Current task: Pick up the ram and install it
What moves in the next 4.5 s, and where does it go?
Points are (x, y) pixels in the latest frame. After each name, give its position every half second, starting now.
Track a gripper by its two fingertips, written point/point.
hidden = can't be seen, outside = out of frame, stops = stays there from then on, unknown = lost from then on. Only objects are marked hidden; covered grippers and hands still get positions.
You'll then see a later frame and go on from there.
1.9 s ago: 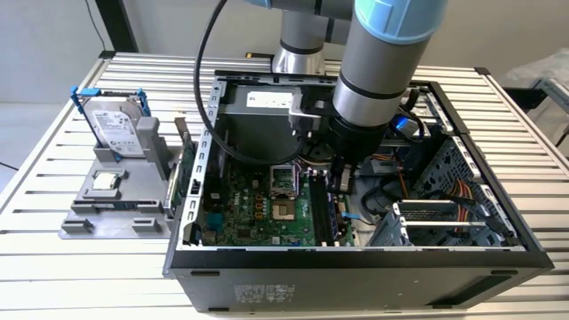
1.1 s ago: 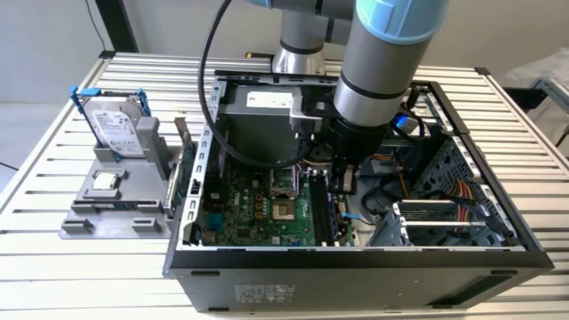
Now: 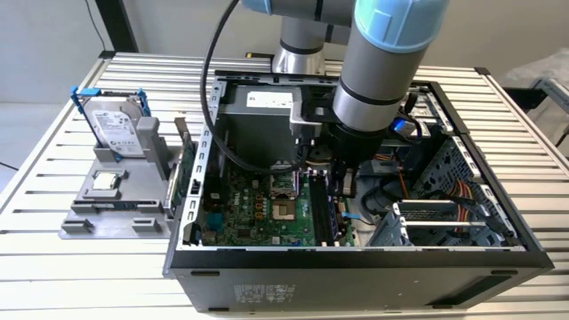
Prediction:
gripper: (333, 193)/(333, 193) (332, 195)/(332, 195) (331, 198)/(331, 198) (332, 195)/(332, 195) (334, 188)/(334, 188) (337, 181)/(337, 181) (338, 178)/(338, 178) stops

